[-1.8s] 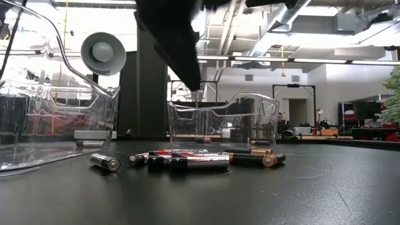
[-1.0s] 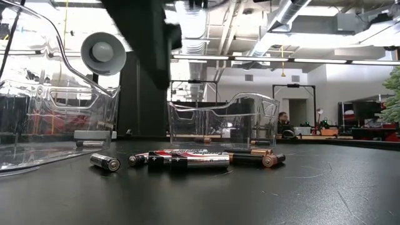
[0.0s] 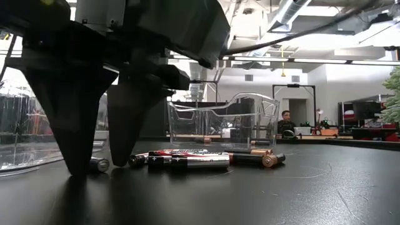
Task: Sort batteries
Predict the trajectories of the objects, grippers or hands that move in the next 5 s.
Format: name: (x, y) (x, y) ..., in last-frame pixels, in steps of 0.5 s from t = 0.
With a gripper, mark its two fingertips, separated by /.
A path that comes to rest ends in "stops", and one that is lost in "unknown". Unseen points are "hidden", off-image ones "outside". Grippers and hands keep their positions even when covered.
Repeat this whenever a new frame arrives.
silver Energizer battery: (93, 164) (79, 165) (95, 160) (111, 155) (128, 136) (91, 157) stops
left gripper: (79, 176)/(119, 167) (79, 176)/(118, 167) (97, 170)/(124, 163) (116, 163)/(130, 159) (133, 142)/(143, 141) (169, 71)/(176, 69) (134, 127)/(142, 124) (97, 157)/(109, 149) (93, 164)/(107, 155) (91, 168)/(103, 160) (92, 166)/(99, 162)

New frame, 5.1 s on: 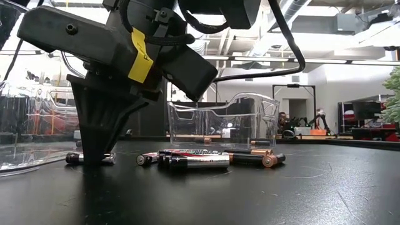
silver Energizer battery: (91, 159) (91, 158) (106, 140) (121, 121) (130, 95) (130, 58) (107, 45) (67, 81) (69, 121) (80, 132) (83, 144)
left gripper: (93, 166)/(98, 162) (93, 166)/(99, 162) (108, 146)/(113, 143) (122, 127)/(127, 124) (131, 100)/(136, 98) (132, 62)/(136, 60) (107, 48)/(111, 47) (66, 83)/(70, 82) (67, 125)/(72, 123) (79, 133)/(84, 131) (80, 126)/(90, 124)

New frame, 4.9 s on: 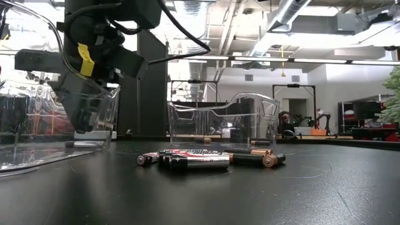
silver Energizer battery: (151, 159) (151, 159) (151, 159) (151, 159) (151, 159) (151, 159) (146, 158) (142, 157) (144, 157) (144, 158) (142, 160)
left gripper: (79, 134)/(89, 131) (84, 96)/(93, 94) (146, 91)/(153, 88) (178, 99)/(182, 95) (167, 125)/(166, 122) (156, 151)/(150, 149) (151, 160)/(144, 155) (145, 167)/(140, 159) (145, 165)/(144, 160) (142, 161)/(143, 157) (143, 152)/(143, 148)

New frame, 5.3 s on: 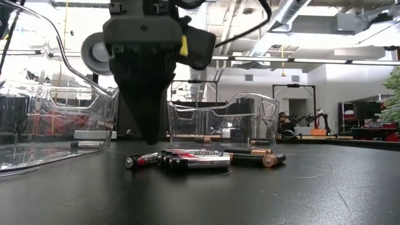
silver Energizer battery: (143, 161) (143, 161) (143, 161) (139, 159) (140, 159) (142, 159) (143, 158) (148, 152) (152, 123) (162, 79) (138, 45)
left gripper: (152, 145)/(149, 141) (152, 145)/(140, 148) (148, 160)/(138, 155) (137, 169)/(133, 161) (137, 168)/(136, 161) (137, 167)/(139, 161) (138, 166)/(142, 161) (143, 157)/(147, 154) (150, 129)/(154, 126) (158, 84)/(162, 82) (135, 49)/(139, 48)

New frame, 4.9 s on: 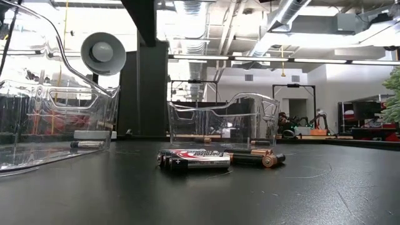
silver Energizer battery: (153, 43) (76, 56) (76, 97) (77, 137) (82, 145) stops
black and copper Duracell battery: (274, 160) (274, 160) (274, 160) (274, 160) (274, 160) (274, 160) (274, 160) (327, 162) (364, 164) hidden (396, 167)
left gripper: (150, 47)/(154, 46) (73, 59)/(78, 58) (71, 100)/(77, 97) (69, 141)/(76, 135) (89, 101)/(98, 100) outside outside outside outside outside outside
right gripper: outside outside outside (243, 27)/(246, 31) (246, 26)/(249, 28) (252, 74)/(279, 71) (262, 142)/(302, 149) (275, 162)/(314, 173) (317, 131)/(355, 136) (379, 173)/(399, 181) (370, 167)/(399, 178)

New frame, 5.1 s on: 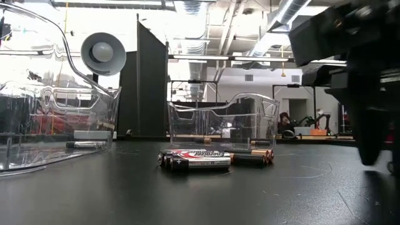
black and copper Duracell battery: (396, 167) (396, 162) (396, 159) (396, 159) (396, 159) (396, 159) (396, 159) (391, 159) (363, 159) (316, 156) (311, 156)
right gripper: (368, 166)/(399, 178) (344, 147)/(375, 157) (335, 137)/(366, 145) (350, 140)/(379, 145) (365, 144)/(392, 145) (377, 153)/(399, 156) (385, 161)/(398, 165) (377, 162)/(384, 165) (342, 160)/(346, 162) (295, 159)/(299, 161) (291, 159)/(294, 161)

